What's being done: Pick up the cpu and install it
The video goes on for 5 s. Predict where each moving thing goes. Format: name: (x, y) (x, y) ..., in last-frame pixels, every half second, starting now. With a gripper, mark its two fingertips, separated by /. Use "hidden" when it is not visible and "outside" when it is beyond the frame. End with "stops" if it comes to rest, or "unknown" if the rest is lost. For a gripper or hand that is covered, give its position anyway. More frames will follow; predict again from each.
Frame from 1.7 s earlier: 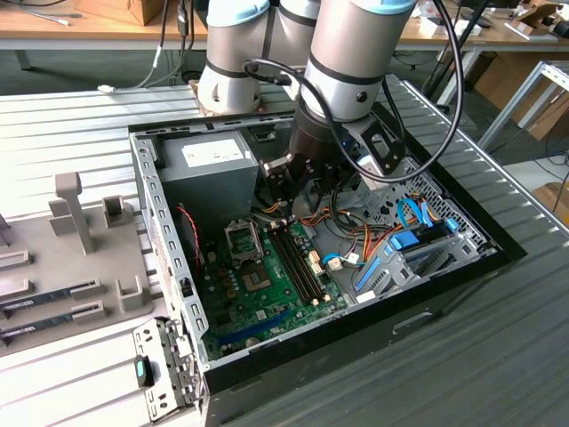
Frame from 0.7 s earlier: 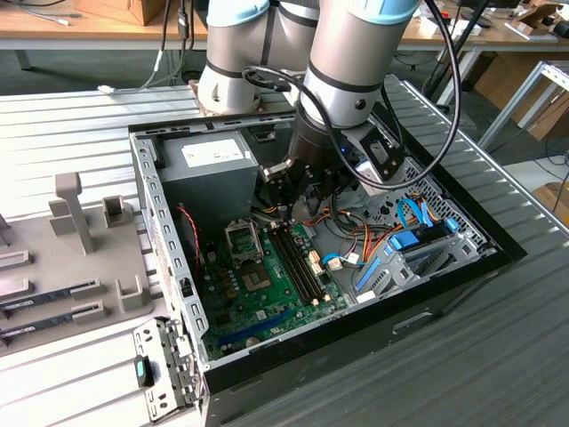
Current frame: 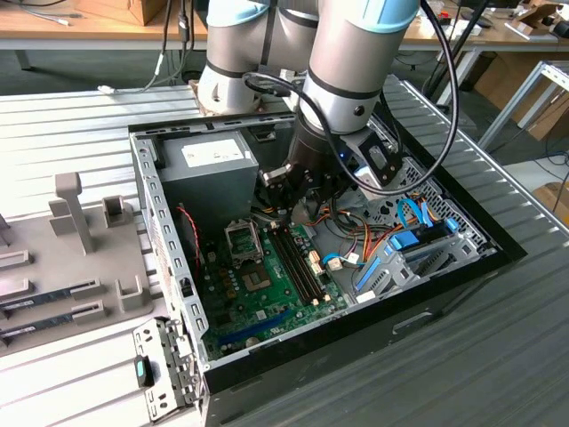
square silver CPU chip: (300, 214) (300, 217) (300, 220) (299, 221) (299, 223) (299, 225) (299, 227) (298, 229) (298, 231) stops
gripper: (310, 216)/(287, 221) (310, 218)/(287, 223) (310, 221)/(286, 226) (309, 223)/(286, 228) (309, 225)/(286, 230) (309, 227)/(286, 232) (308, 228)/(285, 233) (308, 230)/(285, 235) (308, 231)/(285, 237) stops

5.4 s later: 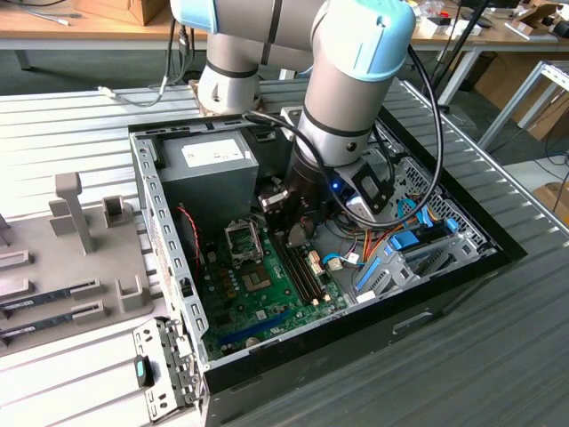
square silver CPU chip: (297, 235) (294, 236) (291, 237) (288, 238) (286, 239) (285, 239) (284, 240) (281, 241) (276, 243) (269, 246) (261, 253)
gripper: (307, 235)/(285, 241) (304, 237)/(282, 242) (298, 238)/(275, 244) (297, 239)/(274, 244) (296, 239)/(273, 244) (295, 239)/(272, 245) (294, 240)/(270, 245) (292, 240)/(269, 246) (286, 243)/(262, 248) (281, 245)/(257, 251) (276, 249)/(252, 256)

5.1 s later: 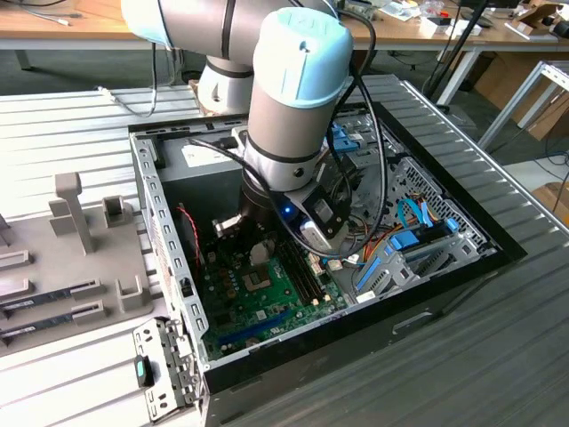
square silver CPU chip: (260, 254) (259, 262) (259, 269) (258, 273) (258, 276) stops
gripper: (273, 251)/(250, 258) (269, 261)/(245, 268) (269, 268)/(245, 275) (270, 272)/(246, 280) (269, 274)/(246, 282) (270, 277)/(246, 284) (270, 278)/(247, 285) (270, 277)/(247, 285) (271, 277)/(246, 285) (274, 275)/(243, 285) (275, 273)/(244, 283)

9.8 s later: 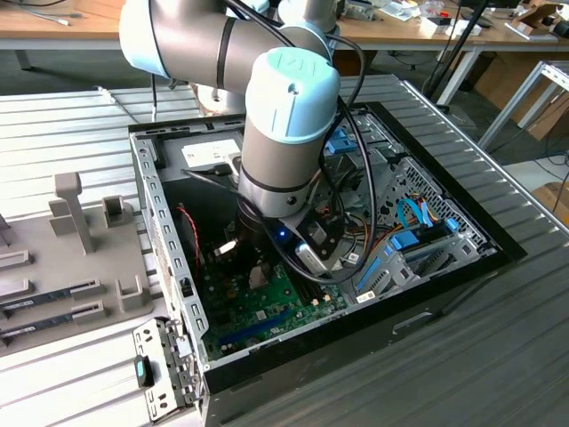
gripper: (265, 273)/(245, 280) (265, 274)/(245, 280) (265, 275)/(245, 282) (265, 276)/(245, 282) (269, 274)/(241, 283) (270, 269)/(242, 278) (271, 267)/(243, 276) (271, 267)/(260, 271) (275, 266)/(275, 266) (284, 260)/(283, 260) (286, 258)/(286, 258)

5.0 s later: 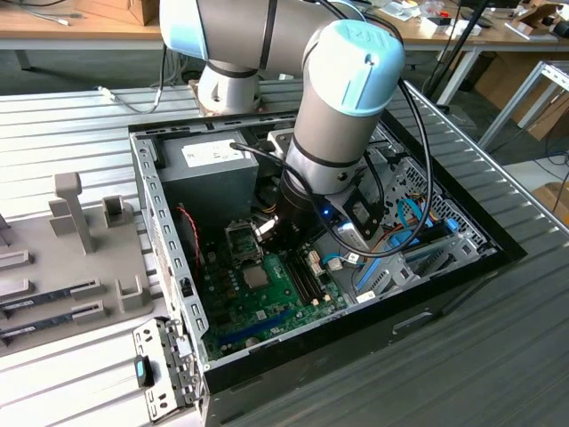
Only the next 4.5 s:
gripper: (286, 258)/(286, 258) (286, 258)/(286, 258) (286, 258)/(286, 258) (286, 257)/(286, 257) (285, 251)/(285, 251) (281, 237)/(280, 237) (280, 236)/(280, 236) (281, 235)/(281, 235) (278, 235)/(278, 236) (276, 234)/(276, 234)

